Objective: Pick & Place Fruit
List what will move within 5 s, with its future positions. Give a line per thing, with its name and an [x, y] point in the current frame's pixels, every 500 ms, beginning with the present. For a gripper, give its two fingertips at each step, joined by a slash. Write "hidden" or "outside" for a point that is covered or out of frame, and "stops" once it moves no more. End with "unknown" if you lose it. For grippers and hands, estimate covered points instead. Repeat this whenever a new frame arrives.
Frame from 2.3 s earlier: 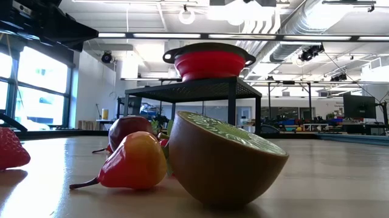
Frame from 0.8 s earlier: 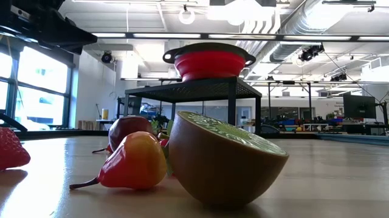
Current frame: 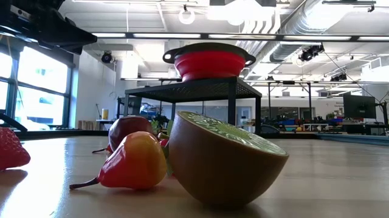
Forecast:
kiwi half: [228, 159] [228, 159] [228, 159] [228, 159] [228, 159] [228, 159] [228, 159] [228, 159] [224, 159] [216, 161] [219, 160]
robot's right gripper: outside outside outside outside/[190, 9] outside/[184, 21] outside/[207, 32] [225, 67]/[214, 98] [227, 90]/[220, 117] [233, 108]/[218, 129] [212, 150]/[205, 157] [204, 148]/[202, 154]

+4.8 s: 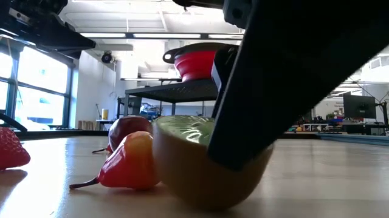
kiwi half: [212, 162] [223, 158] [221, 156] [224, 145] [225, 91] [227, 38] hidden hidden [224, 25] hidden hidden
robot's right gripper: [211, 149]/[204, 156] [207, 189]/[204, 176] [207, 190]/[206, 179] [210, 187]/[209, 180] [232, 141]/[221, 155] [212, 32]/[213, 76] outside outside [194, 14]/[201, 24] [210, 38]/[217, 46] [210, 60]/[218, 66]

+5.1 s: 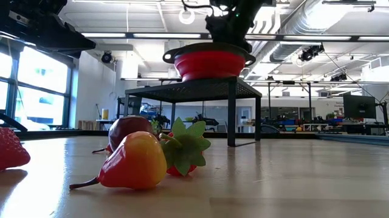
robot's right gripper: [211, 66]/[218, 71] [209, 69]/[217, 74] [211, 52]/[219, 59] [218, 16]/[223, 29] outside/[233, 17] outside [229, 28]/[229, 29] [216, 53]/[216, 53] [208, 41]/[208, 42] [200, 46]/[200, 46] [181, 58]/[181, 58]

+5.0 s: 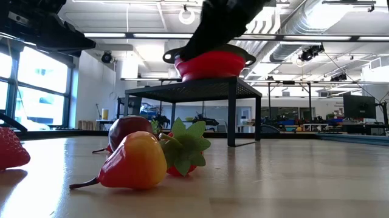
robot's right gripper: [181, 58]/[181, 58] [185, 83]/[185, 83] [193, 103]/[193, 103] [191, 96]/[191, 96] [197, 105]/[197, 105] [199, 111]/[194, 103] [195, 116]/[192, 109] [198, 129]/[195, 121] stops

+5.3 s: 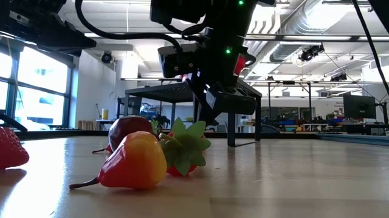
small red pear: [196, 143] [199, 140] [198, 137] [189, 74] [183, 23] [191, 26] [193, 44] hidden hidden hidden hidden
robot's right gripper: [200, 128]/[198, 124] [199, 126]/[199, 126] [198, 119]/[198, 119] [183, 54]/[183, 54] [186, 2]/[186, 2] [194, 17]/[194, 17] [197, 43]/[197, 43] [197, 48]/[197, 48] [196, 48]/[197, 48] [198, 31]/[201, 32] outside

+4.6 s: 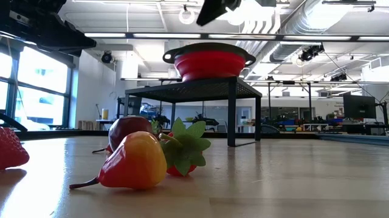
red and yellow pear: [132, 162] [132, 162] [132, 162] [132, 162] [132, 162] [132, 162] [132, 162] [132, 162] [132, 162] [152, 157] [185, 150]
strawberry with green leaves: [184, 148] [184, 148] [184, 148] [184, 148] [184, 148] [184, 148] [184, 148] [184, 148] [184, 148] [199, 147] [225, 145]
dark red plum: [131, 137] [131, 137] [131, 137] [131, 137] [131, 137] [131, 137] [131, 137] [131, 137] [131, 137] [148, 136] [176, 136]
robot's left gripper: [95, 45]/[95, 44] [95, 45]/[95, 44] [94, 44]/[94, 44] [94, 44]/[94, 44] [96, 44]/[96, 44] [110, 47]/[109, 46] [106, 54]/[104, 53] [100, 65]/[96, 63] [85, 114]/[80, 112] [159, 176]/[158, 177] [220, 146]/[220, 147]
robot's right gripper: [199, 23]/[201, 24] outside outside [197, 21]/[197, 22] [236, 11]/[236, 11] [258, 26]/[258, 26] [255, 31]/[255, 31] stops

